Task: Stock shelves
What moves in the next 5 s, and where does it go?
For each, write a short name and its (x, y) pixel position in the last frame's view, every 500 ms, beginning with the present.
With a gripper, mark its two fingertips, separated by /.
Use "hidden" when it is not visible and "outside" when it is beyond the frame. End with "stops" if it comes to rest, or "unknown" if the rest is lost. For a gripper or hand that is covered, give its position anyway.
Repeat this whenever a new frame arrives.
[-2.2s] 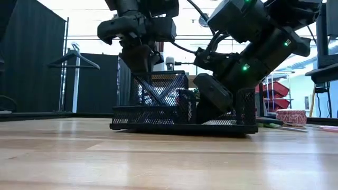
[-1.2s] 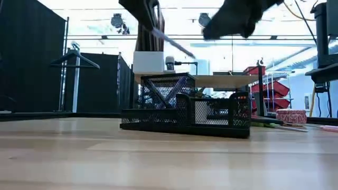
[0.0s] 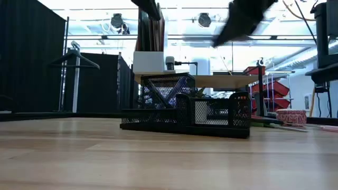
black mesh desk organizer: (185, 109) (185, 109) (185, 109) (185, 109) (185, 109) (186, 109) (195, 107) (202, 106) (197, 106) (188, 105) (181, 105)
pale lavender pen: (217, 39) (258, 73) (299, 107) (323, 128) stops
purple pen: (168, 98) (168, 98) (168, 98) (168, 98) (168, 98) (168, 98) (174, 96) (178, 96) (176, 95) (171, 94) (168, 93)
left gripper: (157, 21)/(160, 18) (158, 23)/(161, 20) (159, 25)/(162, 22) (162, 37)/(166, 35) (169, 66)/(174, 63) (172, 83)/(180, 79) (180, 86)/(188, 81) (185, 85)/(192, 80) (183, 85)/(191, 81) (180, 86)/(190, 82) (177, 83)/(187, 79)
right gripper: (213, 47)/(214, 41) outside outside outside (228, 95)/(225, 91) (219, 103)/(215, 96) (213, 109)/(210, 98) (215, 109)/(211, 96) (210, 103)/(206, 92) (203, 96)/(198, 88) (197, 90)/(191, 85)

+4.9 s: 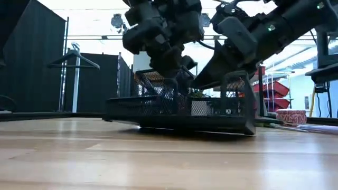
black mesh desk organizer: (181, 104) (182, 108) (183, 109) (183, 109) (177, 109) (177, 109) (183, 109) (188, 109) stops
dark blue-grey pen: (156, 93) (156, 96) (156, 97) (156, 97) (156, 98) (157, 98) (164, 79) (170, 61) (175, 47) (179, 41) (199, 48)
purple pen: (168, 93) (167, 96) (167, 96) (167, 96) (164, 97) (164, 98) (168, 98) (171, 99) stops
left gripper: (178, 88)/(189, 83) (173, 66)/(178, 62) (149, 65)/(156, 66) (147, 78)/(155, 77) (146, 90)/(153, 89) (145, 90)/(151, 88) (149, 69)/(154, 68) (154, 49)/(158, 48) (156, 36)/(161, 34) (159, 31)/(163, 28) (159, 31)/(164, 29)
right gripper: (196, 90)/(191, 85) (197, 91)/(192, 86) (198, 93)/(194, 88) (198, 94)/(194, 90) (199, 96)/(194, 91) (199, 96)/(194, 91) (197, 69)/(193, 62) (196, 42)/(193, 32) (187, 40)/(184, 28) (180, 49)/(178, 38) (205, 58)/(205, 50)

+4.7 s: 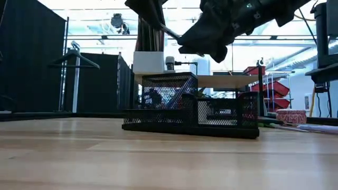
dark blue-grey pen: (181, 40) (212, 53) (244, 72) (277, 95) (309, 117) (322, 126) stops
purple pen: (173, 99) (173, 99) (173, 99) (173, 99) (173, 99) (172, 99) (171, 100) (170, 78) (168, 41) (181, 22) (207, 26)
left gripper: (160, 30)/(165, 27) (158, 31)/(164, 30) (161, 40)/(168, 40) (168, 54)/(174, 53) (176, 68)/(180, 66) (182, 81)/(186, 78) (187, 92)/(192, 89) (188, 68)/(193, 66) (186, 22)/(191, 20) outside outside
right gripper: (179, 51)/(177, 41) (223, 63)/(224, 55) (244, 72)/(244, 65) (249, 79)/(247, 71) (255, 85)/(251, 78) (251, 93)/(246, 86) (239, 102)/(235, 95) (230, 87)/(226, 79) (221, 57)/(218, 48) (196, 27)/(193, 20) (181, 9)/(178, 4)

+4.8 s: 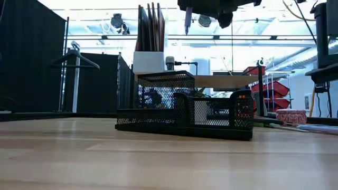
black mesh desk organizer: (184, 109) (184, 109) (184, 109) (184, 109) (184, 109) (172, 109) (151, 108) (130, 108) (97, 107) (52, 105) (46, 104)
purple pen: (189, 11) (234, 49) (279, 88) (324, 127) stops
left gripper: outside outside outside (176, 24)/(179, 21) (164, 46)/(167, 43) (154, 53)/(157, 50) (145, 49)/(148, 46) (136, 45)/(139, 42) (135, 44)/(137, 42) stops
right gripper: (181, 9)/(178, 4) outside outside outside (285, 81)/(282, 72) (265, 88)/(262, 81) (231, 101)/(228, 96) (196, 114)/(194, 111) (159, 122)/(157, 119) (112, 122)/(110, 118) (125, 111)/(123, 107)

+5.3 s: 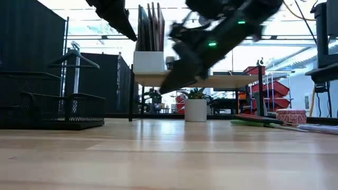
white stapler: (170, 64) (170, 64) (170, 64) (170, 64) (169, 64) (169, 65) (171, 65) (172, 65) (173, 65) (177, 64) (204, 51)
left gripper: (134, 42)/(137, 39) (139, 34)/(143, 32) (149, 23)/(153, 19) (124, 30)/(127, 26) stops
right gripper: (162, 94)/(159, 91) (193, 59)/(189, 52) (188, 49)/(184, 42) (184, 43)/(182, 40) (170, 49)/(178, 48) (163, 56)/(176, 55) (166, 63)/(178, 62) (166, 64)/(179, 65) (169, 64)/(177, 64) (173, 61)/(181, 61) (198, 43)/(206, 44)

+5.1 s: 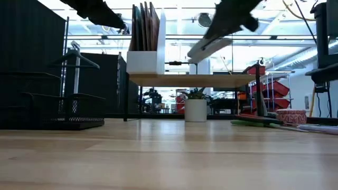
white stapler: (209, 48) (259, 101) (269, 115) (278, 117) stops
left gripper: (123, 30)/(126, 26) (123, 30)/(126, 26) (124, 27)/(126, 23) (125, 26)/(127, 22) (127, 25)/(129, 21) (129, 25)/(131, 20) (130, 24)/(133, 19) (126, 6)/(131, 2) (128, 14)/(134, 10) (134, 19)/(138, 15) (133, 20)/(136, 16)
right gripper: (203, 39)/(211, 40) (247, 100)/(253, 89) (270, 130)/(268, 124) (286, 97)/(292, 94) (259, 84)/(260, 81) (231, 72)/(228, 68) (204, 59)/(196, 55) (198, 56)/(189, 53) (183, 79)/(181, 77) (180, 87)/(178, 84) (180, 87)/(177, 84)

